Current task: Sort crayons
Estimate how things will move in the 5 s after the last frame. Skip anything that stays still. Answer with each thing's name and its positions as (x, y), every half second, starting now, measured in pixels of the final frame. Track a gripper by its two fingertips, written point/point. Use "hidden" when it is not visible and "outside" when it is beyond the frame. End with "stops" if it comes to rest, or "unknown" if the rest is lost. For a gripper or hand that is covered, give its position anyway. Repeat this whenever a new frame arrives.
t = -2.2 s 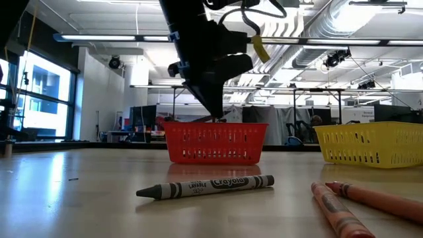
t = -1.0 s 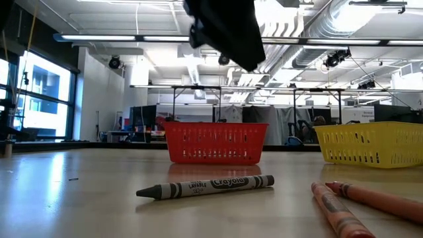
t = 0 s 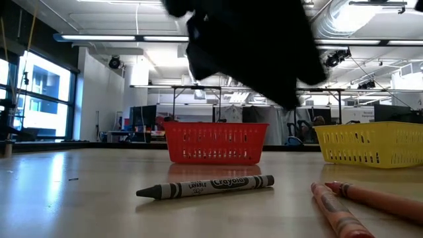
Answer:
red-orange crayon: (383, 200) (383, 200) (383, 200) (383, 200) (383, 200) (382, 201) (374, 202) (368, 183) (368, 115) (344, 154) (333, 169)
orange crayon: (339, 214) (339, 214) (339, 214) (339, 214) (339, 214) (338, 214) (321, 214) (275, 213) stops
robot's left gripper: (296, 103)/(314, 84) (285, 114)/(317, 88) (206, 123)/(216, 108) (125, 63)/(119, 58) outside outside outside outside outside outside outside
robot's right gripper: outside outside outside (363, 126)/(379, 140) (384, 146)/(408, 164) (410, 216)/outside (351, 187)/(364, 191) outside (375, 124)/(375, 124) outside outside

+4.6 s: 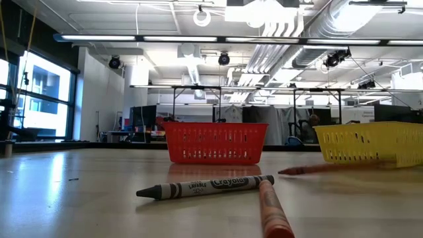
orange crayon: (274, 212) (274, 212) (274, 212) (274, 212) (274, 212) (274, 212) (274, 212) (274, 212) (286, 213) (279, 208) (335, 104)
robot's right gripper: outside outside (346, 98)/(345, 97) (339, 147)/(334, 137) (292, 124)/(291, 126) (330, 73)/(301, 95) (315, 134)/(251, 110) (304, 198)/(244, 175) outside outside (349, 82)/(349, 82)

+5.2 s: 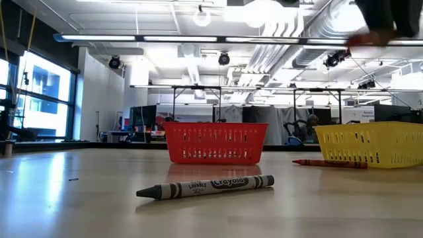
robot's right gripper: (406, 36)/(405, 36) outside outside outside outside outside outside outside outside outside outside

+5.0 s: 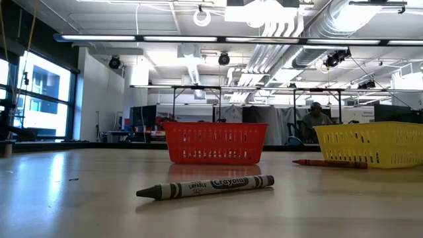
black crayon: (206, 186) (206, 186) (206, 186) (206, 186) (206, 186) (208, 188) (206, 186) (214, 186) (233, 172) (263, 1) hidden
robot's left gripper: outside outside (22, 6)/outside (179, 8)/outside (207, 123)/(204, 124) (222, 167)/(221, 174) (225, 173)/(226, 180) (204, 222)/(204, 226) (237, 175)/(237, 175) (272, 2)/(272, 2) outside
robot's right gripper: outside outside outside outside outside outside outside outside outside outside (390, 24)/(387, 34)

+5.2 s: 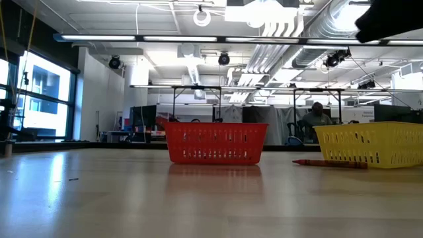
robot's left gripper: outside (239, 87)/(239, 87) (232, 113)/(232, 113) (232, 113)/(232, 113) (230, 112)/(234, 113) (260, 88)/(266, 88) (293, 26)/(302, 15) outside outside outside outside
robot's right gripper: (363, 26)/(362, 37) (330, 24)/(330, 35) (323, 34)/(324, 43) (324, 37)/(325, 45) (328, 41)/(328, 49) (339, 50)/(337, 58) outside outside outside outside outside

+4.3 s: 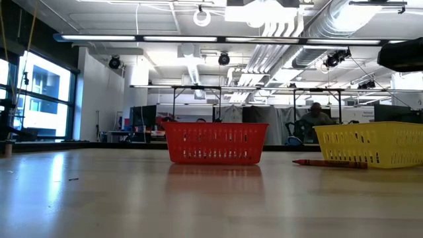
dark orange crayon: hidden hidden hidden hidden (319, 45) (262, 95) (187, 162) stops

